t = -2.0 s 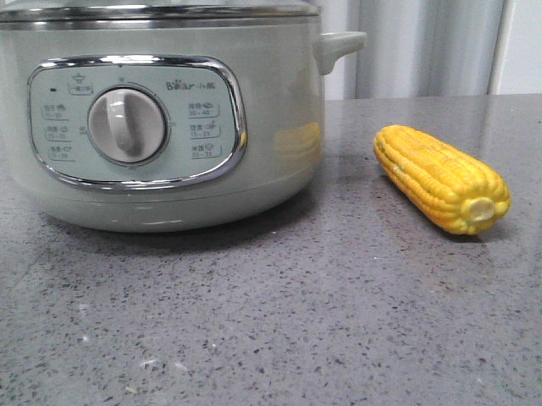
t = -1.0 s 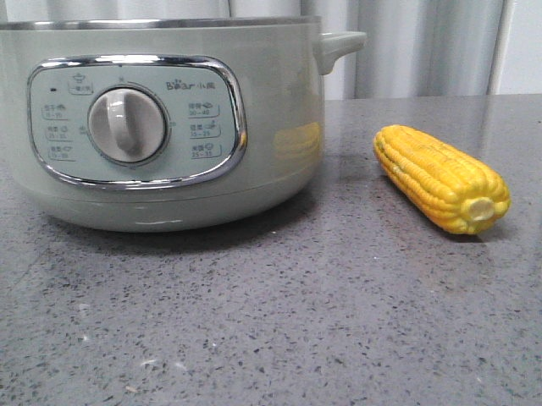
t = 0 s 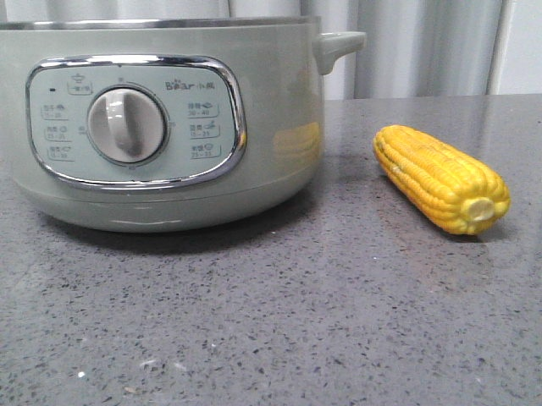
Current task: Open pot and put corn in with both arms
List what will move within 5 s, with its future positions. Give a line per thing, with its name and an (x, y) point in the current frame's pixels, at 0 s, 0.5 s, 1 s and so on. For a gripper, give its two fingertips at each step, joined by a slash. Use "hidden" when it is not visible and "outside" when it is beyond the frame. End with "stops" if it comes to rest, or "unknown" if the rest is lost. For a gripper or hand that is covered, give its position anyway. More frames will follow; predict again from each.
glass pot lid: hidden hidden (4, 181) (8, 196) stops
yellow corn cob: (441, 179) (441, 179) (441, 179) (441, 179) (441, 179) (441, 179) (439, 180) (442, 160) (481, 13) hidden (207, 25)
right gripper: outside outside outside outside outside (488, 90)/(540, 93) (450, 135)/(509, 134) (417, 162)/(480, 156) (465, 12)/(521, 2) outside (202, 41)/(239, 36)

